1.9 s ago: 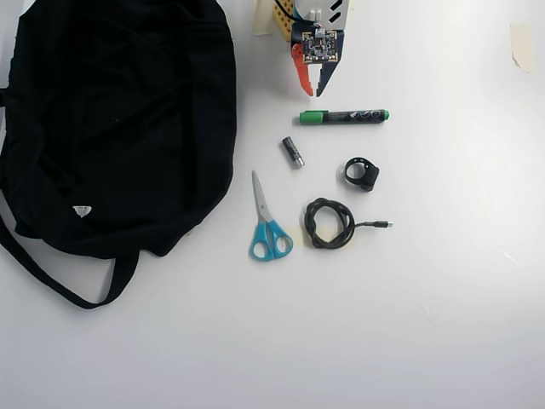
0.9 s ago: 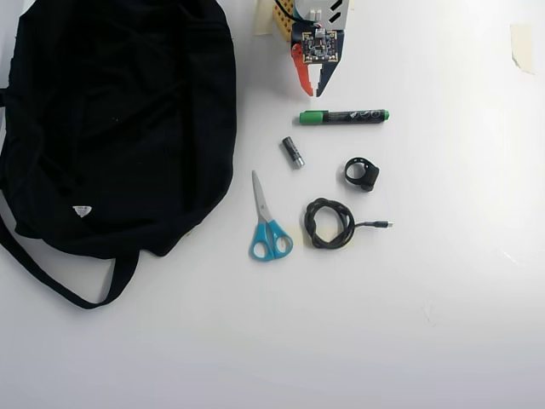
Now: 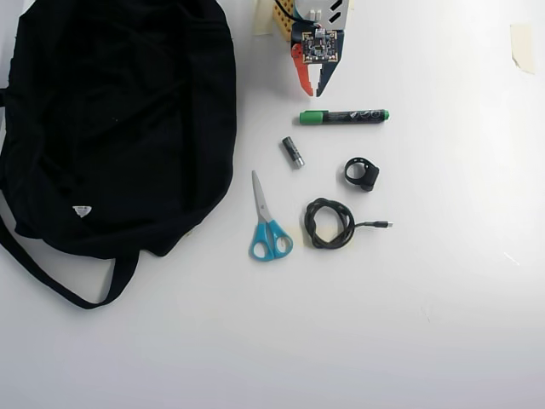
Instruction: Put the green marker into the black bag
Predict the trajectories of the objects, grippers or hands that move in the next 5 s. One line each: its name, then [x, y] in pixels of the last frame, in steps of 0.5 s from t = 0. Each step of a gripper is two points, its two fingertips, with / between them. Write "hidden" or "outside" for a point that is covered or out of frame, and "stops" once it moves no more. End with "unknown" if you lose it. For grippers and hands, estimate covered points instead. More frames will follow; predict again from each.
gripper: [321, 96]/[321, 96] [321, 96]/[321, 96] [321, 96]/[321, 96] [322, 107]/[322, 107] [341, 136]/[341, 136] [354, 160]/[354, 160] [364, 220]/[364, 220] [352, 233]/[351, 233] [346, 215]/[346, 215] [347, 145]/[347, 145] [347, 98]/[347, 98]

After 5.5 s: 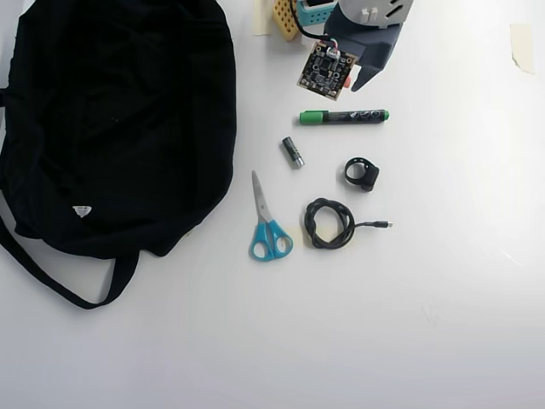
green marker: [344, 117] [344, 117] [344, 117] [344, 117] [344, 117] [344, 117] [344, 118] [345, 121] [345, 124] stops
gripper: [354, 94]/[354, 95] [366, 88]/[365, 88] [378, 98]/[364, 101] [365, 111]/[343, 114] [362, 125]/[341, 128] [360, 131]/[340, 134] [357, 133]/[337, 136] [355, 133]/[335, 135] [355, 130]/[348, 131] [355, 130]/[349, 130] [360, 133]/[354, 134]

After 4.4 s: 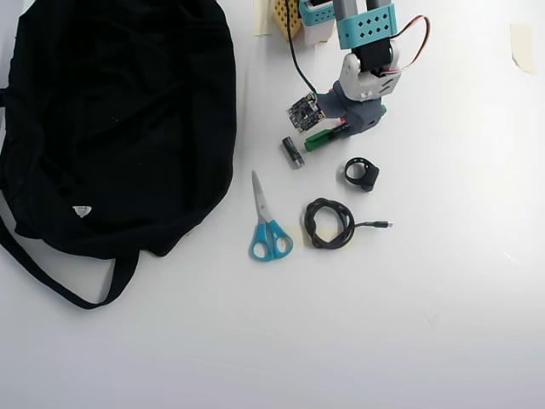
green marker: [345, 128] [345, 128] [347, 117] [312, 120] [257, 111] [132, 71] [133, 95] [138, 99] stops
gripper: [355, 130]/[349, 130] [358, 132]/[352, 133] [363, 121]/[358, 122] [341, 117]/[335, 119] [286, 125]/[280, 127] [160, 96]/[154, 94] [160, 123]/[129, 108] [318, 124]/[317, 124] [322, 106]/[322, 107] [326, 102]/[326, 102] [324, 98]/[324, 98]

